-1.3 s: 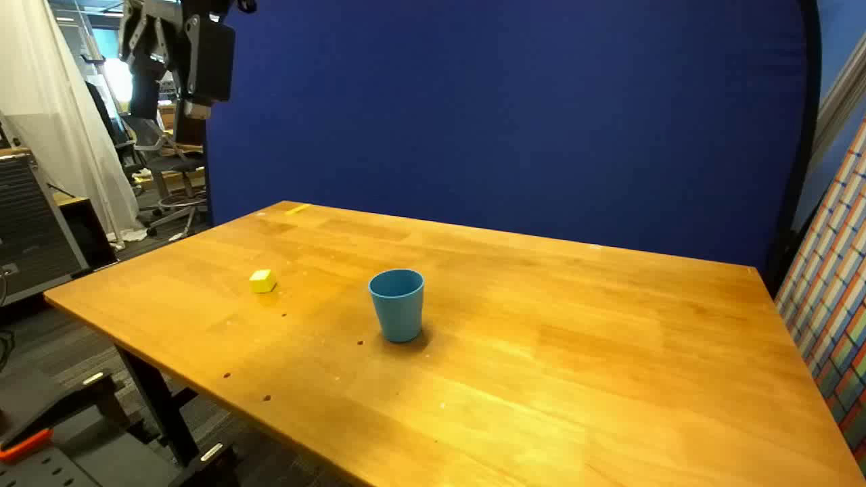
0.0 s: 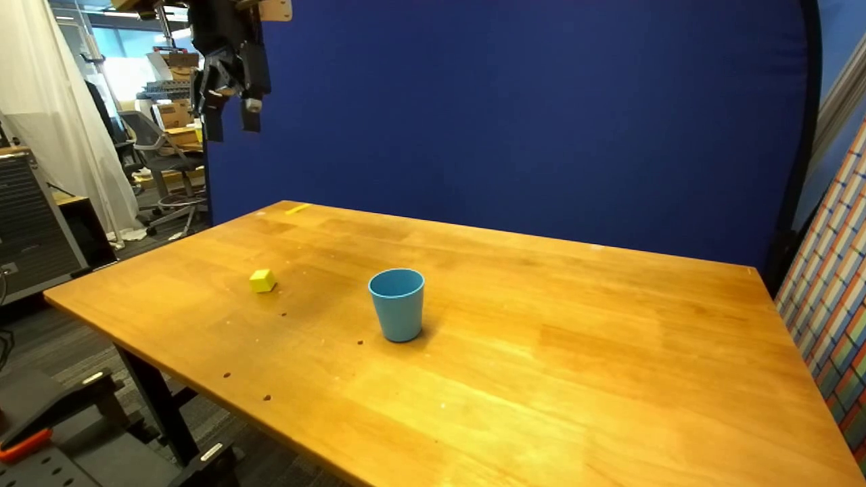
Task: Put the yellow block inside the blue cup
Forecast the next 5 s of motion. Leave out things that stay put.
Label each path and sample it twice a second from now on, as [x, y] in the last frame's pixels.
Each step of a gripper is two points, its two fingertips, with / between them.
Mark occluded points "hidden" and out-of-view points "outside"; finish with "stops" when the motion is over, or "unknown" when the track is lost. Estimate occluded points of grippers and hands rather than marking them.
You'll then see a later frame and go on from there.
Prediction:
yellow block: [262, 281] [262, 281] [262, 281] [262, 281] [262, 281] [262, 281] [262, 281] [268, 277] [283, 267] [293, 260] [305, 253]
gripper: [253, 132]/[218, 142] [272, 168]/[231, 174] [278, 183]/[234, 186] [274, 236]/[229, 237] [265, 271]/[219, 270] [271, 277]/[225, 279] [277, 281]/[241, 284] [275, 287]/[258, 288] [291, 276]/[278, 276] [287, 286]/[278, 282] [290, 262]/[289, 256]

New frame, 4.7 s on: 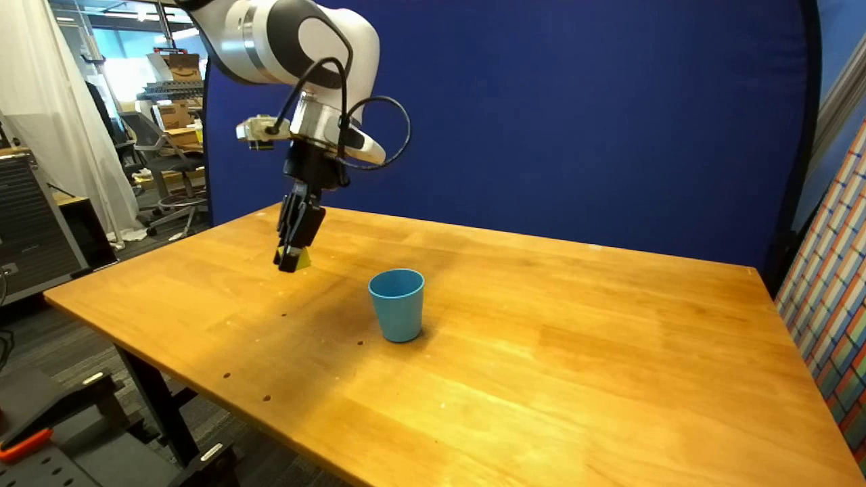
yellow block: [296, 257] [313, 249] [338, 248] [351, 245] [356, 246] [362, 238] [368, 230] [376, 222] hidden hidden hidden
gripper: [287, 274]/[282, 268] [298, 261]/[300, 255] [323, 264]/[332, 257] [336, 260]/[351, 253] [342, 262]/[361, 256] [344, 272]/[366, 266] [356, 249]/[375, 242] [366, 241]/[384, 233] [365, 246]/[396, 232] [349, 236]/[388, 215] [277, 186]/[303, 175]

